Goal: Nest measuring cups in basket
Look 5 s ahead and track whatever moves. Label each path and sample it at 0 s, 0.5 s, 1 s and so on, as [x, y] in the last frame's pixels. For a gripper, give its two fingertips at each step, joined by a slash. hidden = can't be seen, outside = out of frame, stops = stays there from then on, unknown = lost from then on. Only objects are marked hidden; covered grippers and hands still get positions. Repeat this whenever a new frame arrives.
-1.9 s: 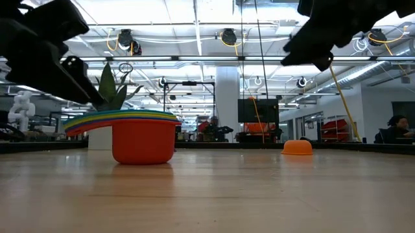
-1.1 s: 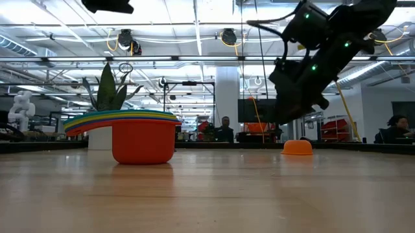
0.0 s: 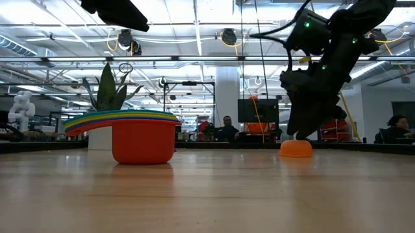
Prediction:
orange measuring cup: [296, 149] [302, 150] [302, 150] [302, 150] [297, 148] [284, 142] [272, 128] [258, 86] [244, 57] [236, 41] [223, 44]
robot's left gripper: [150, 29]/[149, 23] [155, 21]/[154, 15] [156, 18]/[155, 11] [156, 18]/[156, 11] [157, 18]/[156, 11] [157, 18]/[156, 11] [157, 18]/[156, 11] [162, 8]/outside outside outside outside
robot's right gripper: [296, 143]/[304, 146] [286, 117]/[294, 121] [307, 141]/[316, 141] [307, 152]/[314, 155] [307, 152]/[313, 155] [306, 150]/[306, 150] [282, 104]/[282, 104] [275, 64]/[275, 64] [270, 37]/[270, 37] [262, 18]/[262, 19] [229, 17]/[229, 17]

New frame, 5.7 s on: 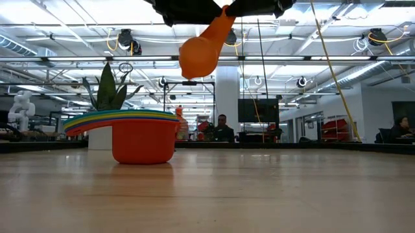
orange measuring cup: [203, 49] [203, 48] [195, 35] [183, 14] hidden hidden hidden hidden hidden hidden [220, 1]
robot's left gripper: [219, 22]/[222, 15] [219, 28]/[220, 27] [220, 27]/[220, 27] outside outside outside outside outside outside outside outside
robot's right gripper: [227, 19]/[227, 19] [227, 19]/[227, 19] [228, 14]/[229, 15] outside outside outside outside outside outside outside [236, 16]/[236, 16]

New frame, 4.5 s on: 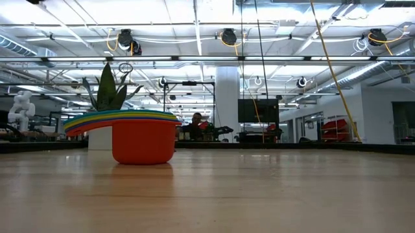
orange measuring cup: hidden [220, 1] [210, 11] [209, 14] [208, 17] [208, 19] [201, 20] [172, 35] [138, 64] [139, 83] [139, 90]
robot's left gripper: outside outside outside outside outside outside outside [139, 13]/[139, 13] [92, 36]/[92, 37] [104, 60]/[103, 61] [108, 66]/[102, 77]
robot's right gripper: outside [236, 16]/[236, 16] [228, 40]/[228, 40] [229, 45]/[229, 45] [229, 47]/[230, 47] [230, 47]/[230, 47] [246, 34]/[246, 34] [274, 27]/[272, 30] stops

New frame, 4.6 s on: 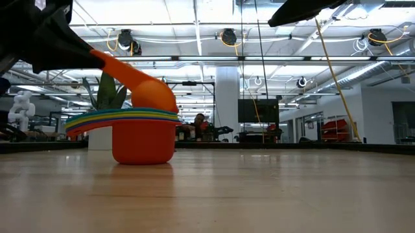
orange measuring cup: [141, 87] [139, 91] [136, 96] [133, 104] [132, 118] stops
robot's left gripper: [106, 64]/[105, 64] [109, 64]/[101, 78] [106, 72]/[94, 88] [97, 91]/[82, 104] [94, 111]/[78, 117] [101, 78]/[89, 75] [125, 79]/[123, 79] [151, 74]/[154, 73] [162, 76]/[165, 71] [161, 77]/[165, 72] [168, 95]/[175, 93]
robot's right gripper: [274, 27]/[271, 30] [274, 27]/[271, 30] [274, 27]/[271, 30] [274, 27]/[271, 30] [274, 26]/[271, 29] [274, 26]/[271, 29] [274, 26]/[271, 29] [271, 28]/[269, 31] [254, 20]/[254, 25] [210, 68]/[211, 73] [213, 77]/[214, 81]

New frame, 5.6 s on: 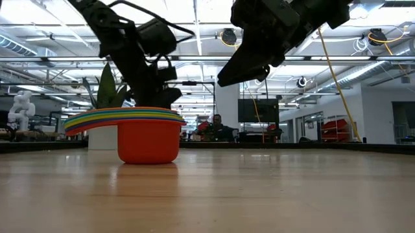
small purple measuring cup: hidden hidden hidden [183, 148] [194, 148] stops
robot's left gripper: [163, 121]/[172, 124] [155, 126]/[164, 131] [143, 131]/[153, 137] [156, 145]/[165, 150] [172, 150]/[179, 151] [192, 134]/[199, 134] [192, 134]/[199, 135] [212, 141]/[219, 140] [214, 114]/[219, 112] [184, 125]/[188, 129] [195, 141]/[198, 147]
robot's right gripper: [221, 86]/[221, 90] [228, 89]/[228, 94] [228, 90]/[228, 94] [229, 90]/[229, 94] [232, 93]/[232, 97] [233, 93]/[233, 97] [233, 93]/[233, 97] [233, 93]/[233, 97] [238, 98]/[238, 102] [239, 99]/[238, 102] [259, 100]/[257, 104]

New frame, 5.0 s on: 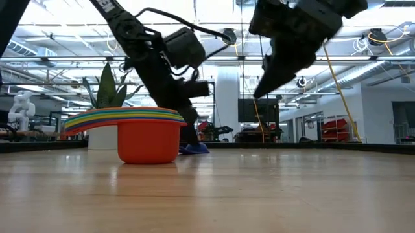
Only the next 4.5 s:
small purple measuring cup: [195, 148] [209, 148] stops
robot's left gripper: [195, 141]/[198, 147] [224, 144]/[228, 151] [216, 126]/[217, 133] [209, 114]/[202, 125] [203, 115]/[197, 126] [175, 104]/[174, 108] [150, 139]/[150, 139] [156, 139]/[155, 140] [177, 129]/[175, 130] [191, 126]/[190, 128]
robot's right gripper: [259, 100]/[257, 104] [263, 86]/[261, 90] [267, 89]/[264, 93] [277, 98]/[275, 101] stops

